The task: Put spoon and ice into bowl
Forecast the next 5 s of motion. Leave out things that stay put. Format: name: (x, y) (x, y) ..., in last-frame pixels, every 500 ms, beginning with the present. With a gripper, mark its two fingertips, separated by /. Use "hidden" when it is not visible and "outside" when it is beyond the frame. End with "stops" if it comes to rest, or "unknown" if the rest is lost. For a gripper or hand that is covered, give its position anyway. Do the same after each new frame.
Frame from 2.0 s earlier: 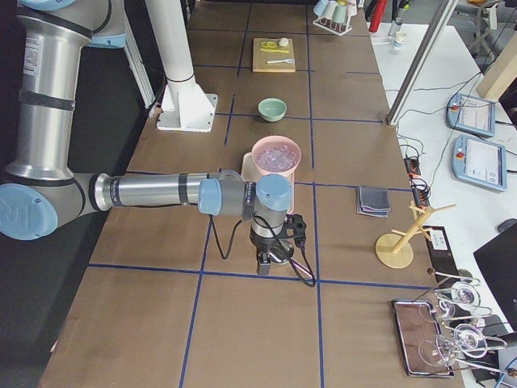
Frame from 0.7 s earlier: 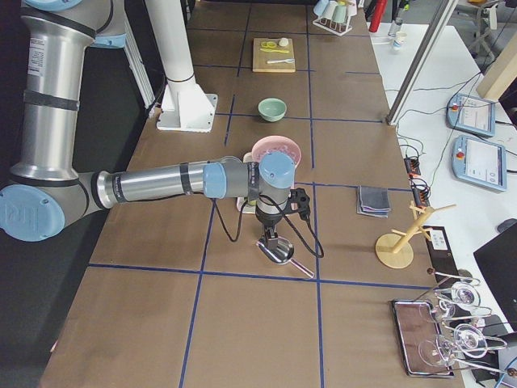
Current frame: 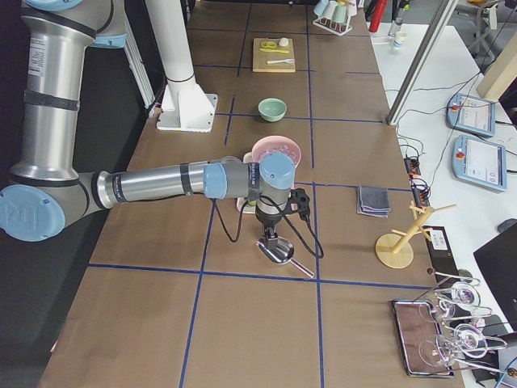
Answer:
white spoon: (282, 61) (282, 61) (282, 61) (282, 61) (282, 61) (282, 61) (282, 61) (282, 61) (282, 67) (283, 74) (281, 83)
robot's left gripper: (297, 1)/(291, 6) (289, 18)/(286, 22) (284, 30)/(284, 35) (282, 43)/(283, 50) (279, 51)/(280, 59) (278, 55)/(278, 62) (276, 60)/(276, 64) (276, 61)/(276, 63) (281, 60)/(280, 62) (284, 72)/(282, 73) (273, 86)/(271, 87)

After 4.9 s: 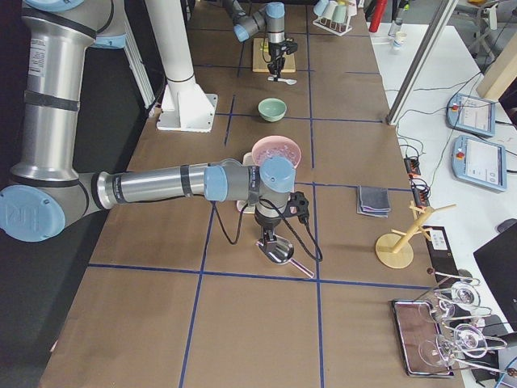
white spoon: (284, 80) (272, 95) (265, 106) (265, 106) (265, 106) (265, 106) (265, 106) (265, 106) hidden hidden (265, 106)
robot's left gripper: (276, 83)/(274, 85) (268, 94)/(266, 95) (267, 96)/(260, 101) (271, 85)/(264, 91) (288, 60)/(280, 68) (297, 23)/(291, 32) outside/(291, 4) outside stops
robot's right gripper: (262, 222)/(266, 247) (261, 222)/(266, 248) (261, 222)/(266, 248) (262, 221)/(267, 247) (266, 215)/(270, 241) (273, 197)/(276, 221) (279, 176)/(283, 198) (279, 152)/(284, 171) (275, 140)/(279, 156) (275, 143)/(279, 158) (274, 146)/(278, 160)

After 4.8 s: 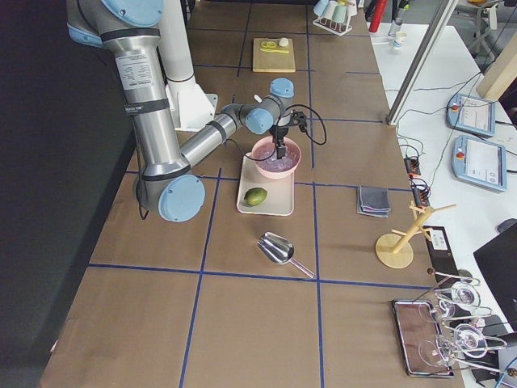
clear ice cube: (276, 159) (276, 159) (276, 155) (275, 141) (274, 128) (273, 115) (273, 109) (273, 110) stops
robot's right gripper: (275, 144)/(278, 159) (274, 150)/(277, 161) (274, 154)/(275, 159) (273, 149)/(274, 154) (276, 128)/(274, 132) (274, 113)/(272, 117) (276, 106)/(274, 109) (275, 108)/(272, 111) (277, 104)/(270, 113) (281, 99)/(274, 111) (298, 103)/(294, 116)

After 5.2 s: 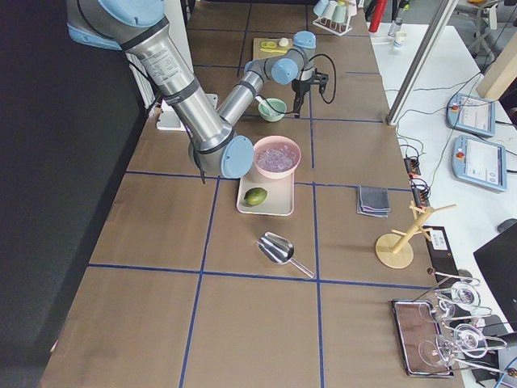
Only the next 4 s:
robot's right gripper: (306, 104)/(303, 118) (320, 125)/(321, 142) (304, 175)/(310, 196) (274, 225)/(275, 250) (261, 234)/(260, 261) stops

